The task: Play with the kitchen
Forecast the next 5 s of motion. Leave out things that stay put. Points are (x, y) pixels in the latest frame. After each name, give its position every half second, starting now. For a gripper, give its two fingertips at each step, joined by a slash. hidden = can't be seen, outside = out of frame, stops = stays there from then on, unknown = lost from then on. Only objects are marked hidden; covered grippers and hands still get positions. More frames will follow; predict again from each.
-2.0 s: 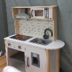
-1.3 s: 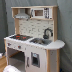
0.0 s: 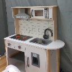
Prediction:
white oven door with window: (7, 62) (7, 62) (7, 62) (7, 62) (9, 62) (11, 62) (13, 62) (15, 62) (16, 61) stops
white robot gripper: (0, 51)/(1, 56) (0, 52)/(1, 57) (0, 53)/(2, 59) (2, 53)/(4, 61) (6, 54)/(9, 62) (11, 54)/(13, 62) (13, 52)/(15, 60) (15, 52)/(17, 59) (16, 52)/(19, 59) (15, 48)/(18, 55) (11, 45)/(15, 51)

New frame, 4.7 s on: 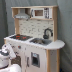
white robot gripper: (14, 47)/(18, 53) (10, 45)/(14, 51) (8, 44)/(12, 49) (5, 42)/(10, 47) (4, 43)/(10, 45) (4, 43)/(10, 45) (5, 43)/(11, 45) (6, 43)/(11, 45) (7, 44)/(11, 45) (8, 44)/(10, 45) (8, 44)/(10, 45)

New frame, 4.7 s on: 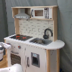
white robot gripper: (8, 44)/(10, 45) (8, 44)/(10, 45) (8, 43)/(10, 45) (8, 43)/(10, 45) (8, 43)/(10, 46) (8, 42)/(10, 46) (8, 42)/(10, 47) (6, 42)/(9, 47) (4, 41)/(8, 47) (2, 41)/(6, 47) (1, 42)/(6, 47)

